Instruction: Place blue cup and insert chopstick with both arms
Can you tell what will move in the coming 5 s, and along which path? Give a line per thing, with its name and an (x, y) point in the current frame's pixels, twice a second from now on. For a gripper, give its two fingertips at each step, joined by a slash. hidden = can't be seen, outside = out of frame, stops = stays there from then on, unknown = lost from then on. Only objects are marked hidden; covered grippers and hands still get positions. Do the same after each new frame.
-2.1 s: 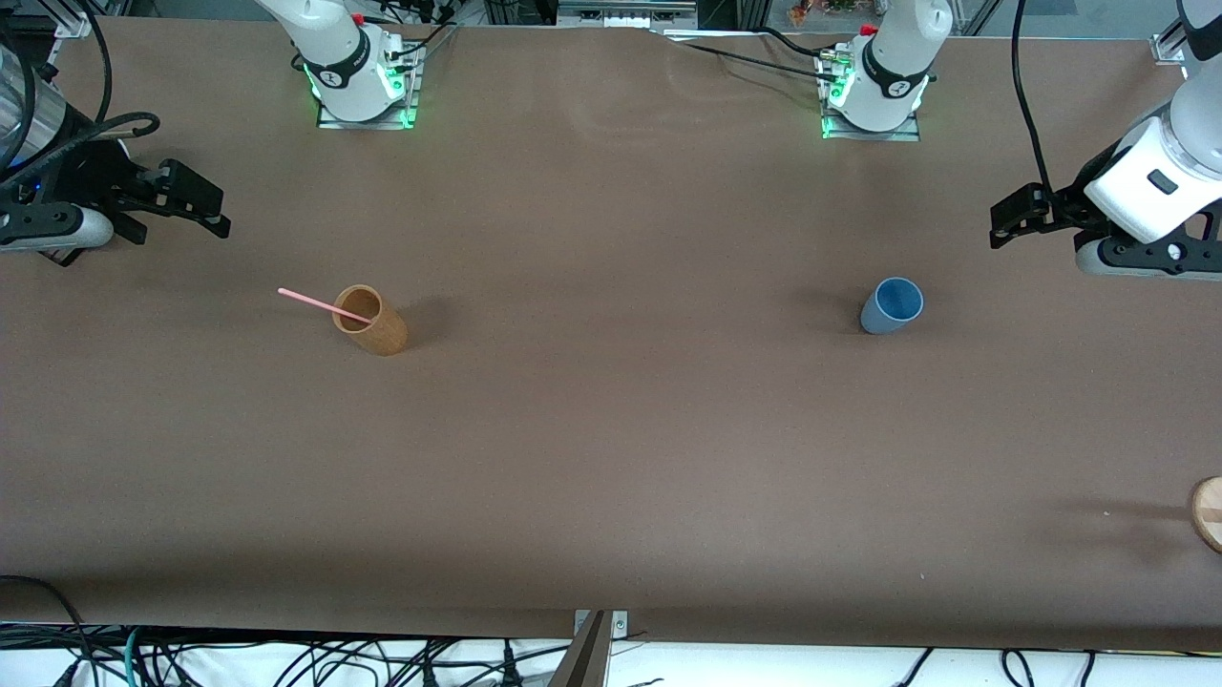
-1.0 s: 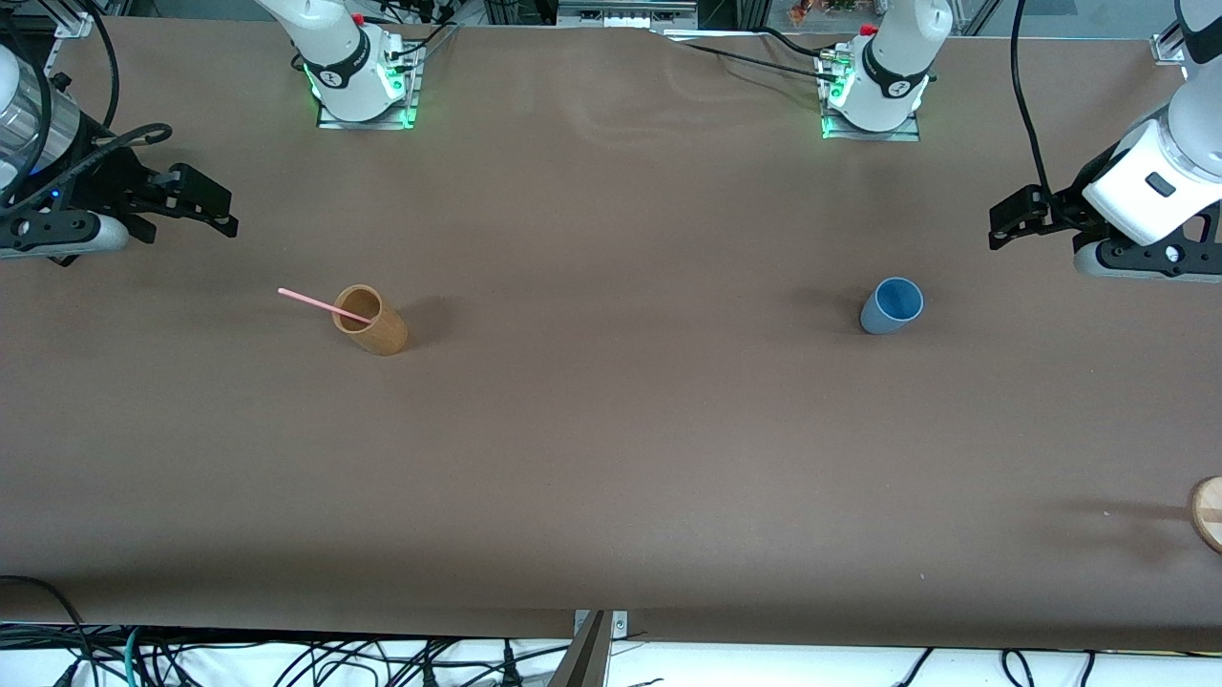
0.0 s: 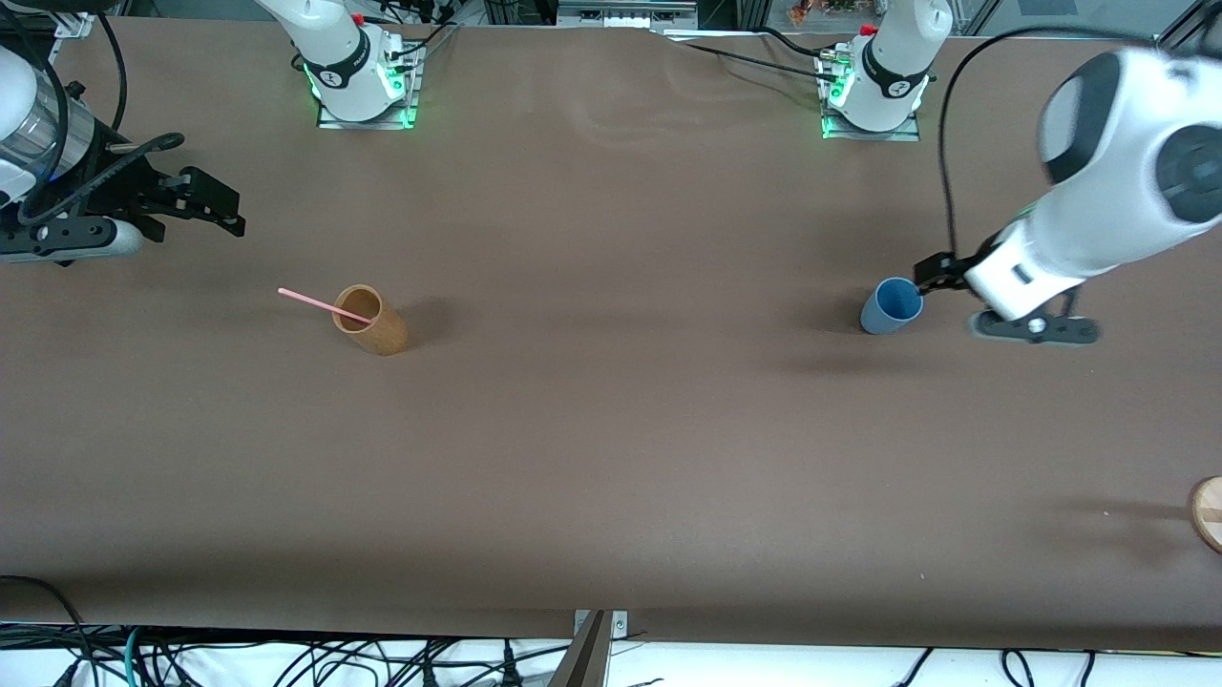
blue cup: (890, 305) (890, 305) (890, 305) (890, 305) (890, 305) (890, 305) (881, 310) (857, 322) hidden hidden hidden
robot's left gripper: (919, 290)/(985, 297) (885, 285)/(943, 290) (876, 297)/(931, 301) (839, 313)/(891, 312) (833, 314)/(884, 313) (830, 308)/(877, 308) (856, 311)/(870, 310) (852, 321)/(855, 320) (680, 337)/(682, 336) (632, 347)/(635, 346) (627, 359)/(641, 349)
robot's right gripper: (165, 234)/(239, 230) (166, 234)/(240, 229) (170, 235)/(242, 230) (170, 238)/(243, 233) (207, 291)/(271, 285) (257, 306)/(305, 302) (269, 299)/(313, 296) (278, 295)/(306, 293) (283, 295)/(302, 294) stops

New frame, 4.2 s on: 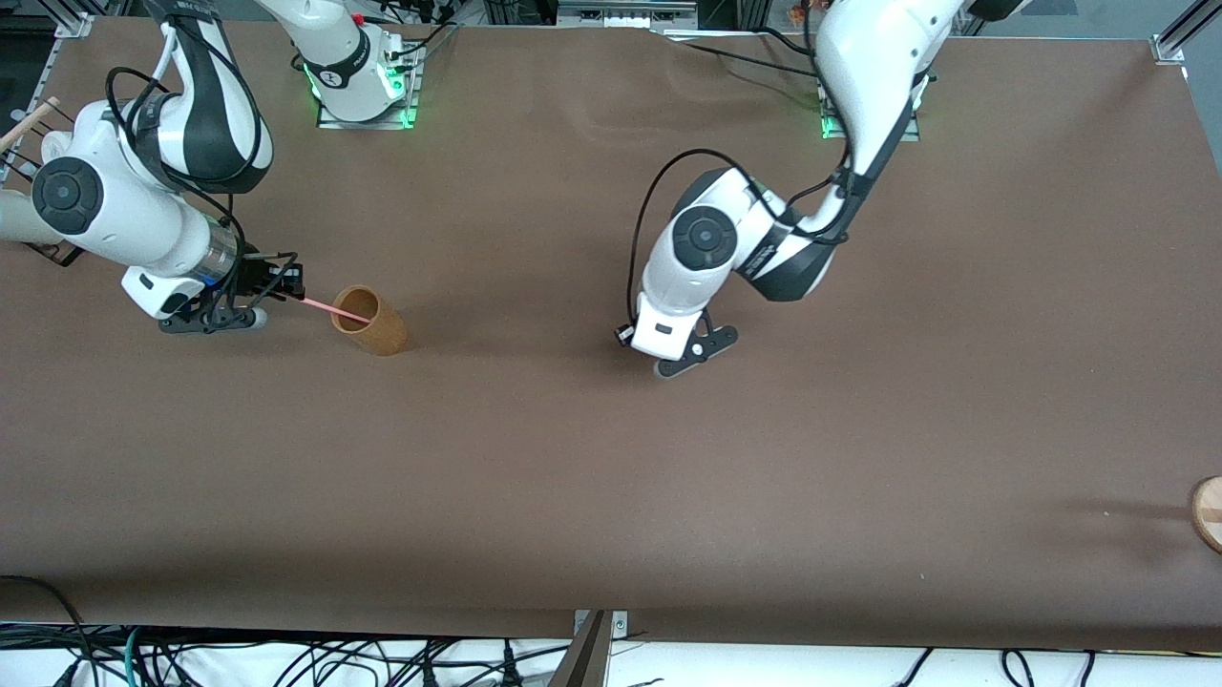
pink chopstick: (330, 309) (325, 308) (319, 306) (314, 299) (331, 285) (389, 275) (521, 259) (614, 268) (649, 294) (650, 314) (645, 327)
robot's left gripper: (640, 341)/(642, 340) (633, 353)/(638, 350) (619, 365)/(644, 346) (624, 360)/(668, 326) (788, 323)/(852, 310) (979, 292)/(1051, 296) (1052, 232)/(1132, 239) (1055, 241)/(1133, 247) (1054, 246)/(1131, 253) stops
robot's right gripper: (283, 295)/(299, 293) (288, 295)/(296, 294) (287, 299)/(296, 298) (272, 279)/(281, 278) (278, 266)/(287, 263) (348, 251)/(357, 249) (501, 225)/(510, 224) (614, 221)/(623, 222) (630, 261)/(639, 262) (625, 276)/(634, 277) (616, 284)/(647, 288)

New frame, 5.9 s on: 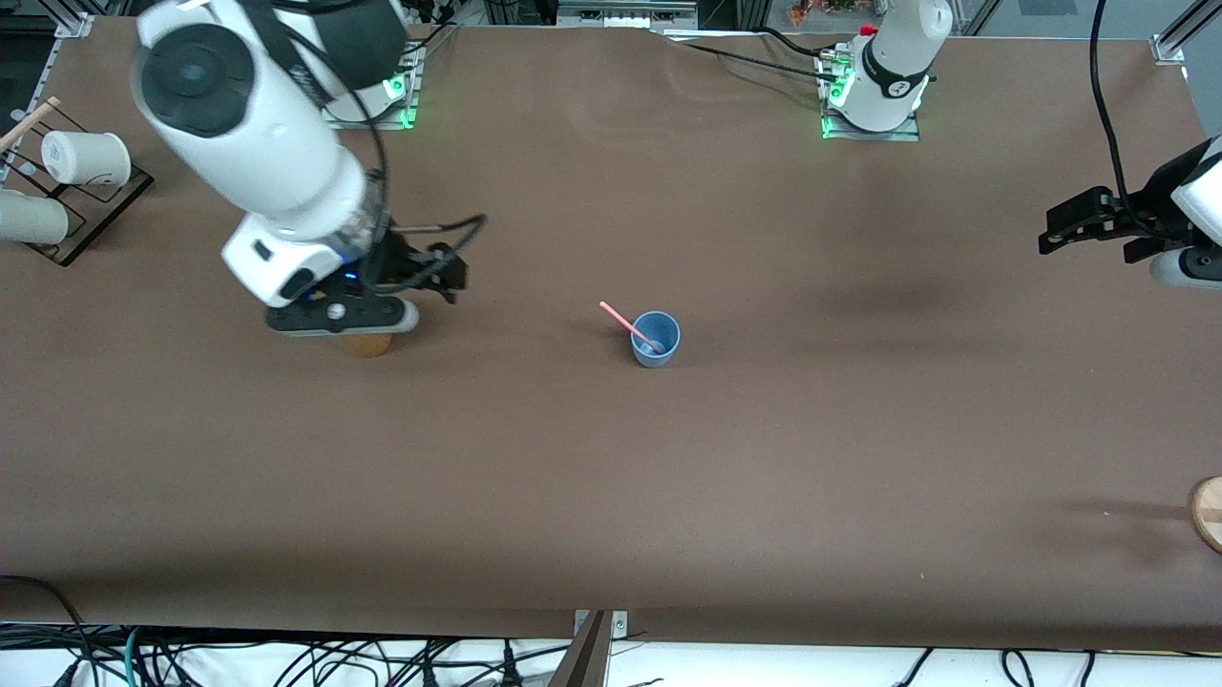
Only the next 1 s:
robot's right gripper: (371, 299)/(445, 296) (196, 265)/(273, 249) (165, 244)/(241, 227)

